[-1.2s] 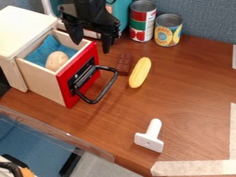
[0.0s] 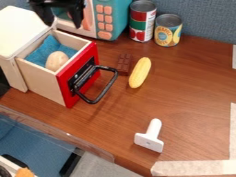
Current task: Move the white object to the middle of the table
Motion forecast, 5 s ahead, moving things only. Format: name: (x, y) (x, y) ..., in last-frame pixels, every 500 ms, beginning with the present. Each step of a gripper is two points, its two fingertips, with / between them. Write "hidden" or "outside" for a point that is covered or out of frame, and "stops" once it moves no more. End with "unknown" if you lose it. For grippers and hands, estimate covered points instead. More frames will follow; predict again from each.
off-white toy potato: (57, 62) (57, 62) (57, 62) (57, 62) (57, 62) (57, 62) (55, 65) (55, 65) (56, 53) (58, 39) (75, 42)
black robot gripper: (49, 26)/(78, 28) (38, 36)/(67, 38) (36, 43)/(66, 44) (42, 50)/(72, 49) (46, 55)/(76, 54) (41, 58)/(71, 56) (40, 65)/(68, 60) (42, 68)/(67, 61) (44, 53)/(70, 49) (46, 36)/(72, 34) (62, 38)/(91, 39)

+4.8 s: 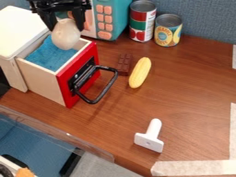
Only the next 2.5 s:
off-white toy potato: (66, 34) (90, 53) (118, 73) (137, 90) (148, 101) (149, 101)
black robot gripper: (52, 31)/(81, 31) (79, 48)/(107, 51) (106, 65)/(134, 72) (126, 82)/(154, 91) (138, 93)/(164, 103) (139, 94)/(164, 102)

